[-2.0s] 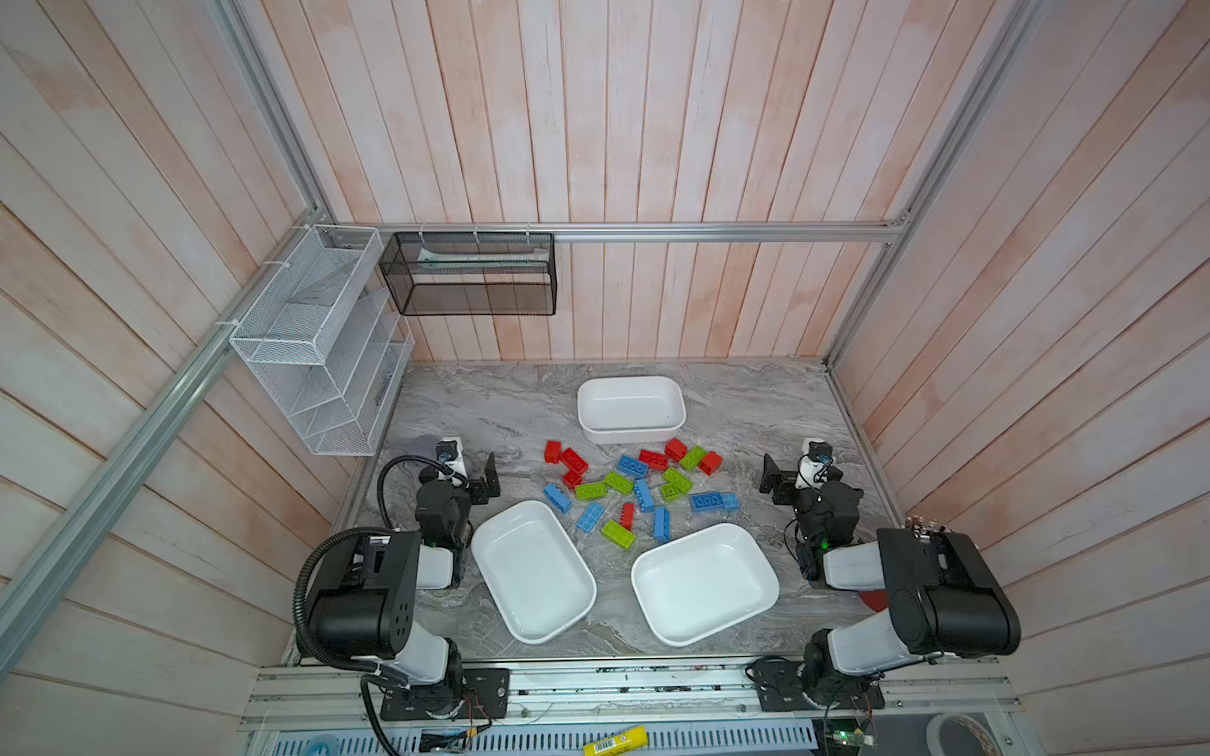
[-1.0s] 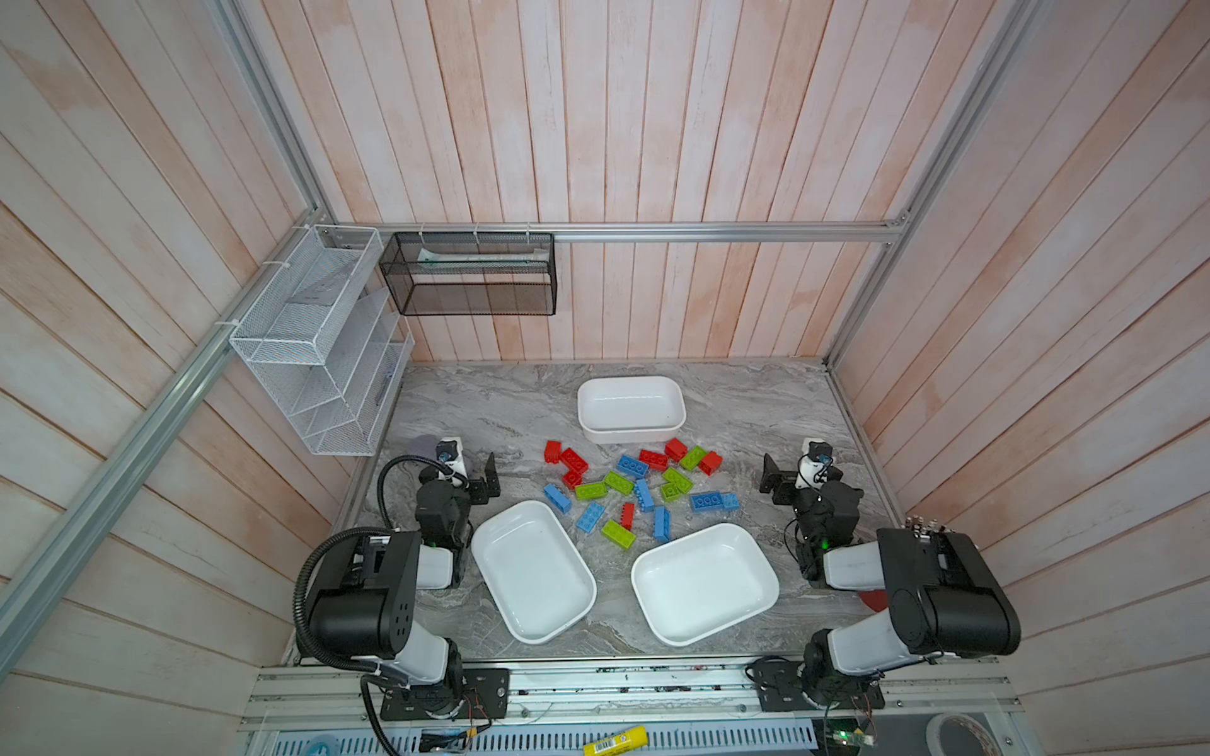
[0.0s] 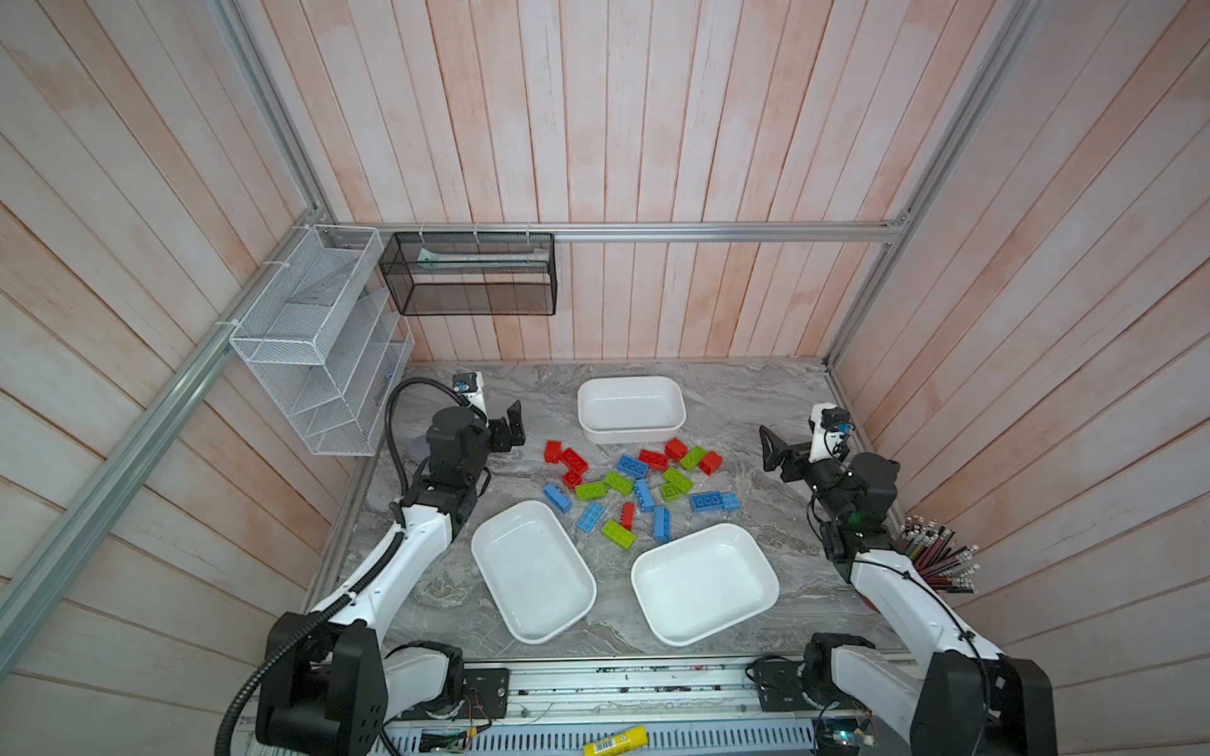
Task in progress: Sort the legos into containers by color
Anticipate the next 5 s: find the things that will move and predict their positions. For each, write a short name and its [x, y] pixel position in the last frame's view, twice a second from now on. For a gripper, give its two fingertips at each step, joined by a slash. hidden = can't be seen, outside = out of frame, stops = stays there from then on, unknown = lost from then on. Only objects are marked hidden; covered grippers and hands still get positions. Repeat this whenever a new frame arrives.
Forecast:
small red lego brick: [552, 450] [552, 450] [552, 451] [551, 453] [548, 453] [545, 452] [540, 452] [535, 452] hidden hidden [616, 421]
robot's left gripper: [469, 406]/[518, 404] [514, 435]/[557, 441] [541, 449]/[577, 451] [545, 443]/[570, 443] [540, 448]/[561, 449] [532, 451]/[552, 451] [525, 448]/[545, 448] [526, 457]/[543, 458] [530, 443]/[543, 444] [595, 383]/[609, 383] [604, 407]/[632, 407]
robot's right gripper: [762, 427]/[808, 420] [717, 431]/[750, 413] [699, 455]/[729, 437] [699, 458]/[730, 441] [699, 460]/[730, 443] [699, 461]/[730, 444] [698, 461]/[729, 445] [698, 461]/[729, 445] [698, 461]/[729, 446] [695, 459]/[725, 445] [702, 445]/[734, 432]

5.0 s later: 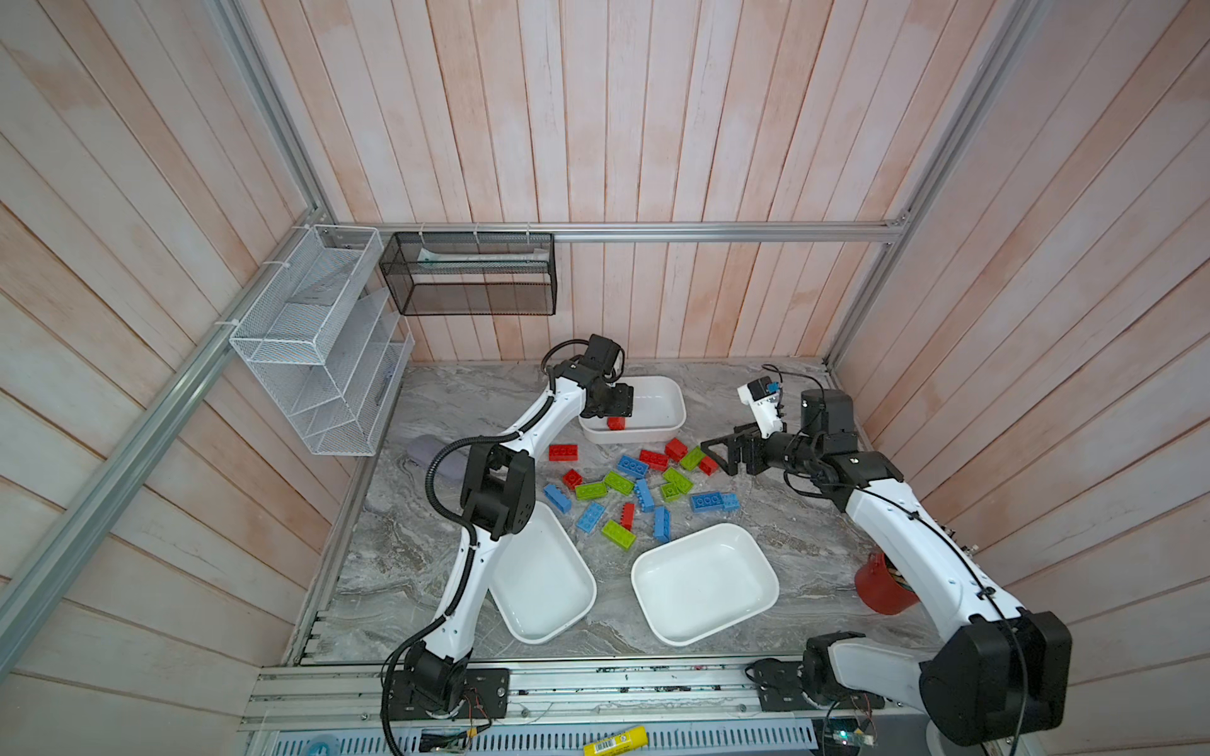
long red lego brick: [563, 452] [563, 452] [563, 452] [563, 452] [567, 446] [577, 431] [586, 415] stops
robot's left gripper: [604, 407]/[632, 407] [563, 395]/[601, 398] [540, 423]/[565, 444] [555, 426]/[564, 454] [562, 441]/[567, 466] [566, 448]/[568, 461] [559, 434]/[563, 446] [603, 391]/[612, 400] [591, 394]/[613, 406] [570, 402]/[598, 419] [556, 469]/[579, 486]

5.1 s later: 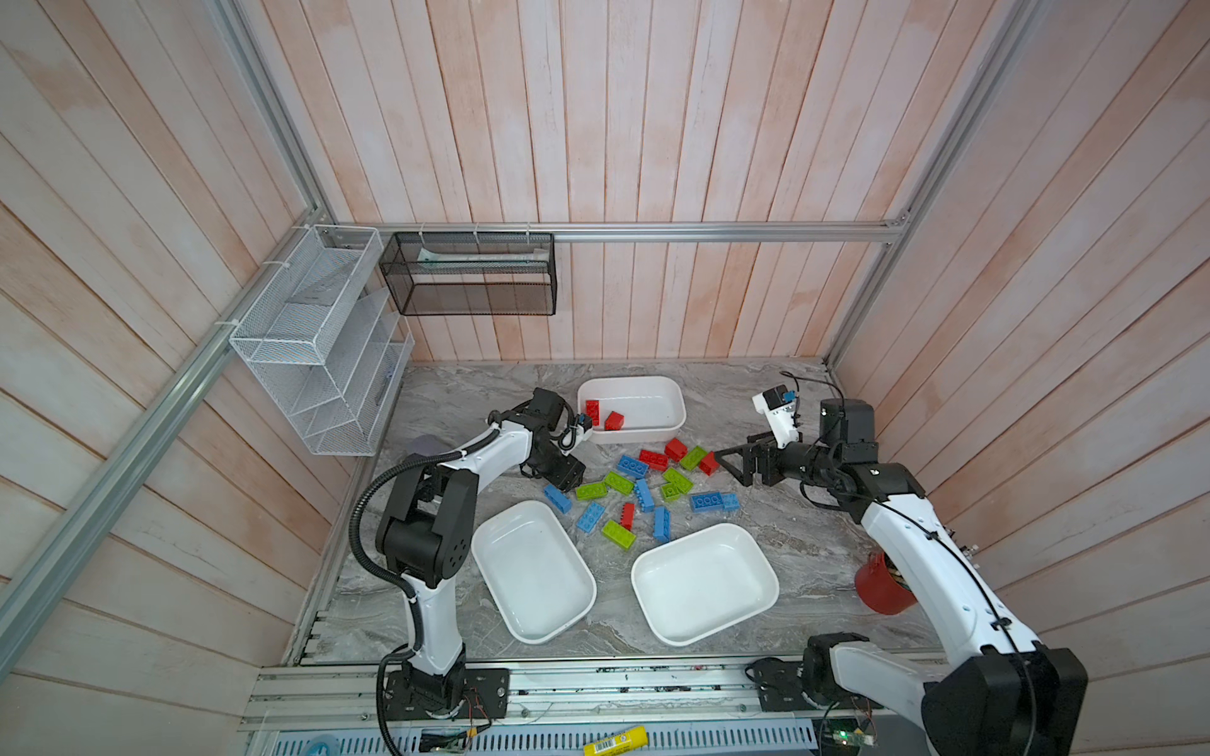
robot's left gripper: [558, 467]/[580, 484] [560, 468]/[579, 481] [554, 467]/[569, 477] [559, 452]/[570, 458] [606, 378]/[618, 384] [606, 387]/[622, 394] [589, 376]/[618, 385] [550, 438]/[585, 429] [545, 495]/[571, 479] [551, 501]/[571, 488] [557, 500]/[565, 494]

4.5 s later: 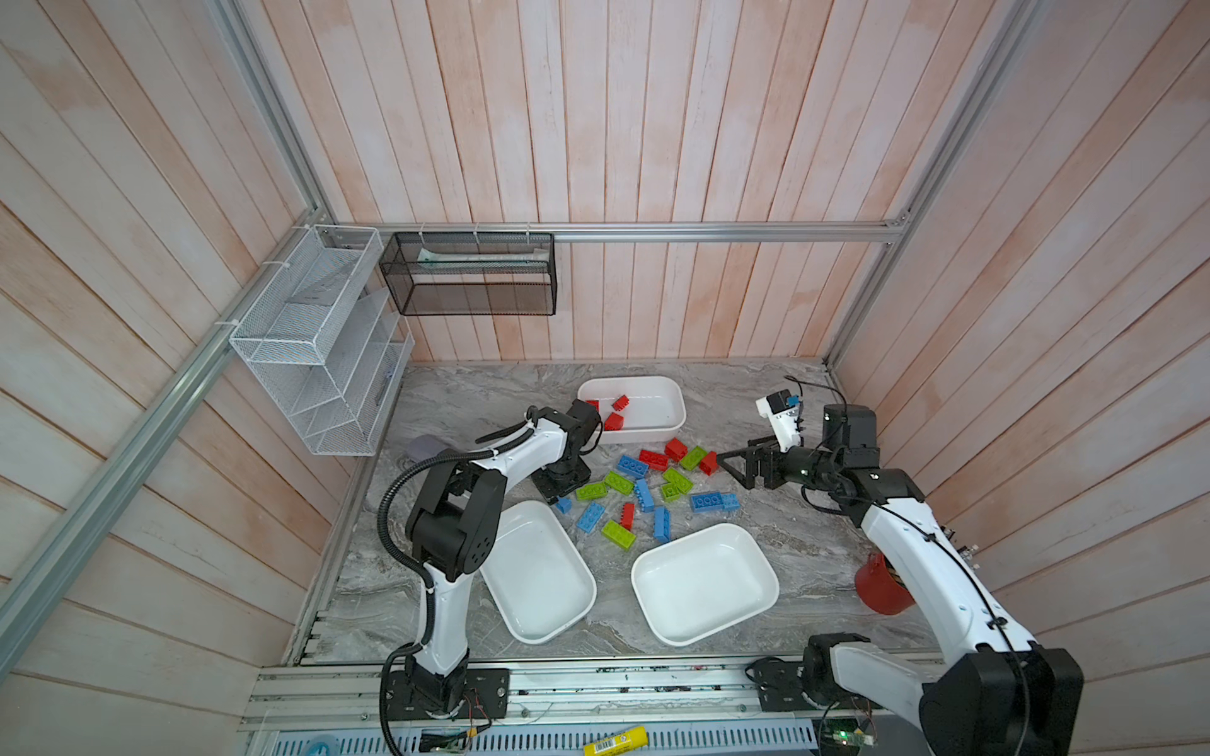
blue lego brick: [560, 499] [554, 519] [547, 539] [544, 557] stops
robot's left gripper: [551, 501]/[571, 488] [557, 500]/[565, 494] [561, 476]/[571, 471] [538, 566]/[549, 561] [537, 560]/[559, 548] [554, 483]/[592, 468] [572, 462]/[599, 479] [579, 471]/[595, 495] [580, 472]/[592, 493] [587, 478]/[593, 489] [617, 468]/[626, 478]

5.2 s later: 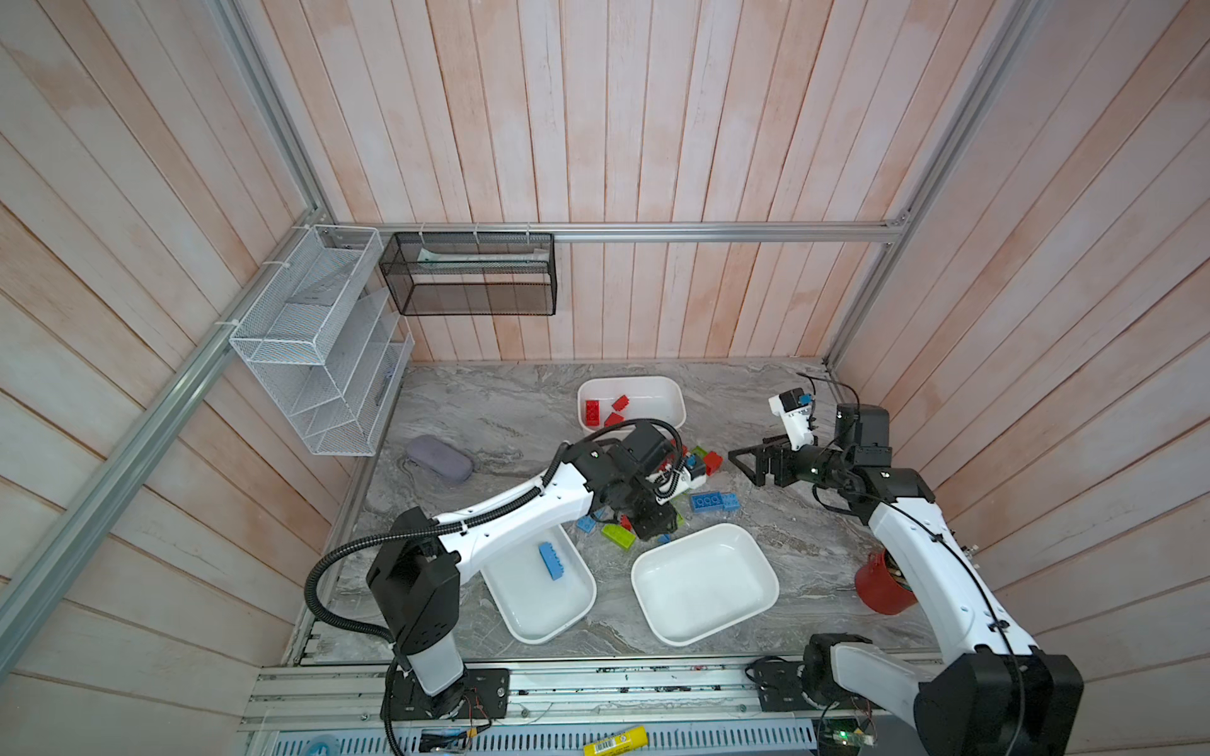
blue lego brick: [590, 516] [590, 516] [590, 516] [590, 516] [590, 516] [585, 507] [557, 523] [524, 559] stops
robot's left gripper: [664, 515]/[672, 528] [696, 577]/[706, 593] [680, 527]/[702, 553] [587, 495]/[615, 508] [582, 512]/[601, 521] [586, 507]/[599, 512] [543, 529]/[559, 532] [516, 560]/[531, 555] [517, 532]/[545, 522] [574, 485]/[603, 476] [596, 490]/[619, 474]

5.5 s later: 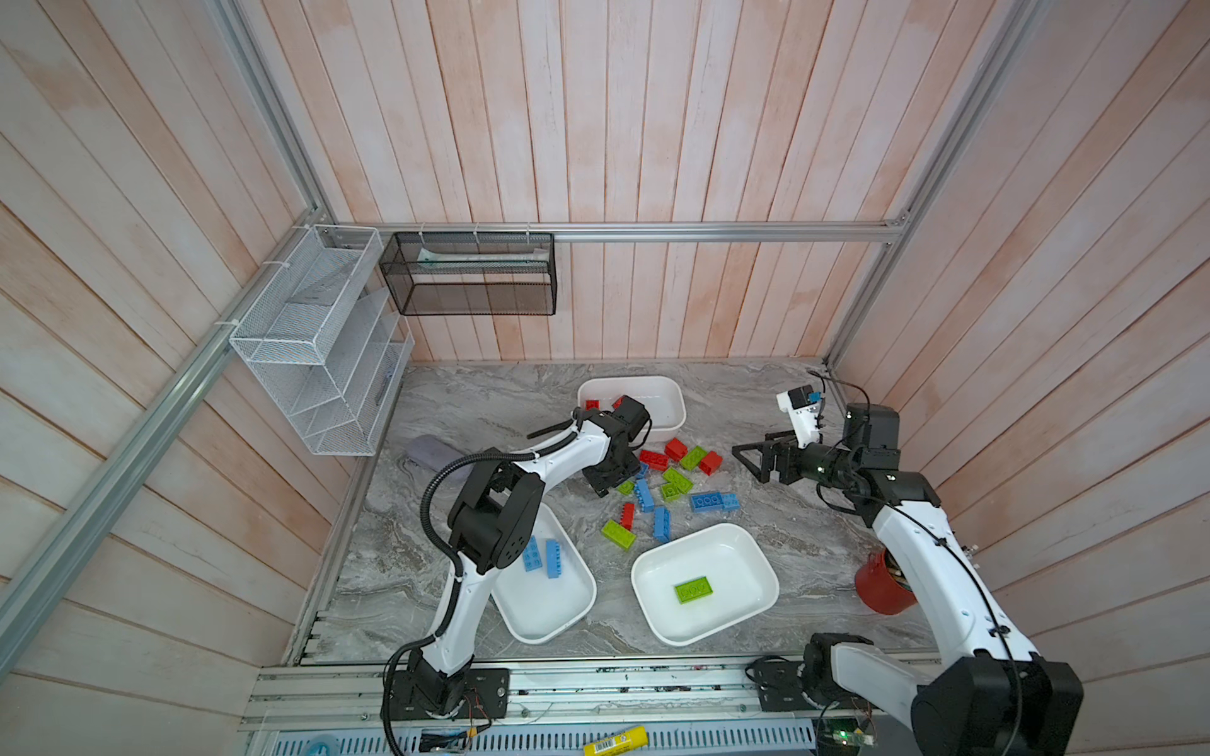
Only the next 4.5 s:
green lego brick: [618, 482] [614, 486] [610, 491] [639, 525] [673, 580] [669, 577] stops
robot's left gripper: [605, 490]/[626, 475] [606, 488]/[625, 475] [603, 492]/[614, 485] [612, 459]/[628, 455] [672, 567]/[686, 575] [666, 565]/[681, 584] [666, 509]/[696, 533] [602, 531]/[637, 525] stops

